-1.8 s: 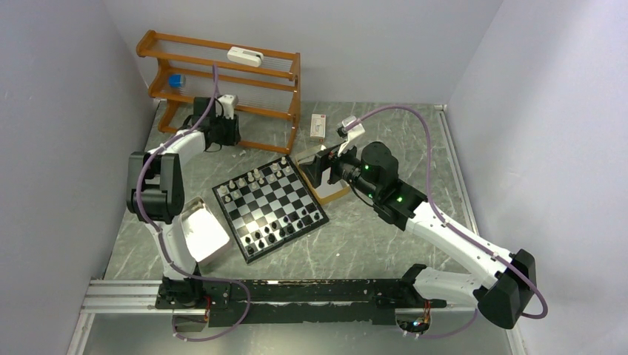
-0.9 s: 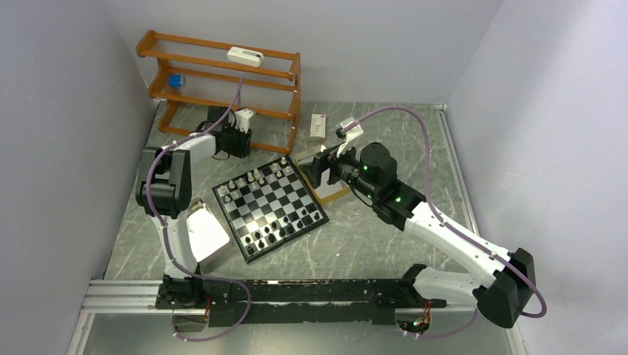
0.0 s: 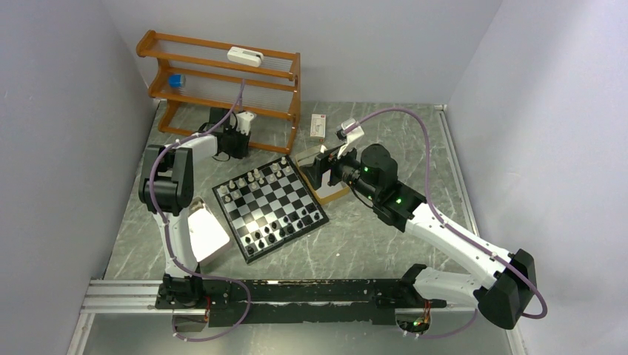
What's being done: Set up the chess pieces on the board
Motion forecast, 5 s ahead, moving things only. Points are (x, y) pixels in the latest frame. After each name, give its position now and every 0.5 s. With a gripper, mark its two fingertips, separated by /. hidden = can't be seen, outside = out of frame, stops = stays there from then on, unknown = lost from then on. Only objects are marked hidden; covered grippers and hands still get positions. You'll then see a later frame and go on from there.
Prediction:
robot's left gripper: (247, 153)/(249, 154) (244, 155)/(246, 156) (243, 161)/(246, 162) (248, 189)/(250, 191) (251, 199)/(254, 201) (250, 205)/(252, 208) (249, 208)/(253, 212) (254, 198)/(258, 203) (251, 201)/(256, 207) stops
robot's right gripper: (301, 166)/(324, 152) (303, 164)/(326, 150) (306, 163)/(329, 148) (310, 160)/(334, 146) (315, 156)/(341, 143) (319, 154)/(345, 141) stops

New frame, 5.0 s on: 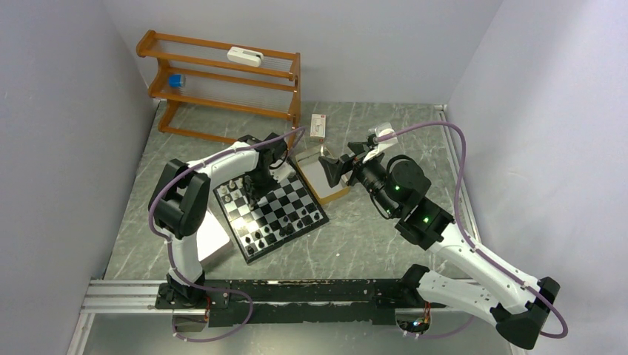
robot's left gripper: (252, 203)/(254, 206) (251, 204)/(253, 206) (251, 203)/(252, 205) (249, 192)/(251, 194) (248, 188)/(252, 192) (246, 194)/(250, 198) (245, 197)/(250, 201) (246, 200)/(248, 202) (248, 196)/(250, 198) (246, 192)/(248, 194) (245, 189)/(247, 192)

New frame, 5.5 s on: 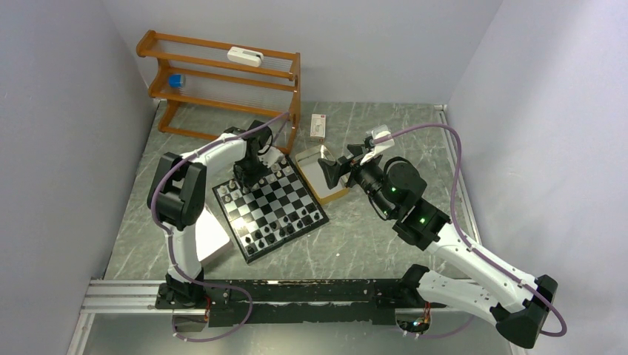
robot's left gripper: (244, 188)/(248, 192) (245, 171)/(250, 175) (188, 173)/(198, 171) (178, 224)/(185, 217) (194, 227)/(196, 218) (193, 218)/(193, 206) (194, 213)/(194, 202) (197, 212)/(197, 202) (198, 215)/(198, 207) (198, 211)/(198, 205) (192, 213)/(192, 211)

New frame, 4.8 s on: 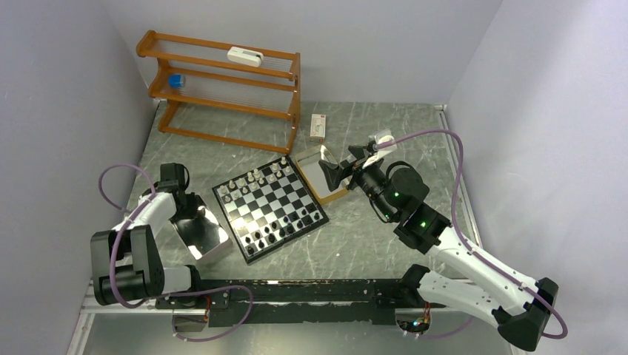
white chess piece: (200, 208) hidden (249, 144) hidden hidden hidden hidden hidden hidden hidden hidden
robot's left gripper: (195, 212)/(195, 210) (179, 187)/(180, 185) (228, 135)/(230, 135) (274, 150)/(276, 150) (259, 153)/(261, 153) (266, 156)/(268, 156) stops

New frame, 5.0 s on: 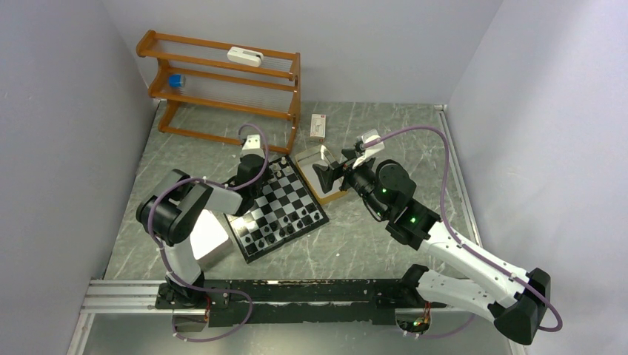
robot's left gripper: (267, 160)/(268, 160) (267, 161)/(269, 161) (265, 162)/(269, 161) (266, 160)/(270, 160) (265, 153)/(269, 153) (261, 129)/(262, 129) (270, 155)/(271, 155) (271, 159)/(271, 159) stops

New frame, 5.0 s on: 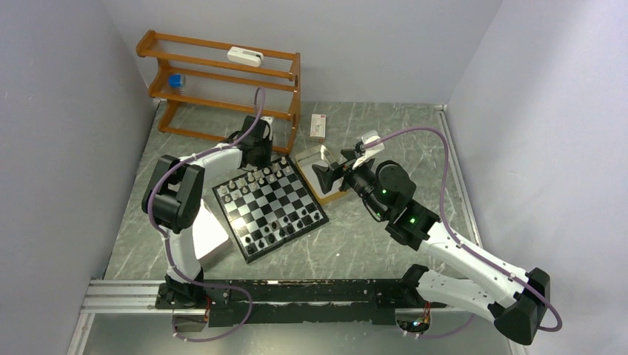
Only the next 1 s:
robot's left gripper: (270, 163)/(271, 163) (272, 135)/(278, 136) (244, 118)/(270, 128)

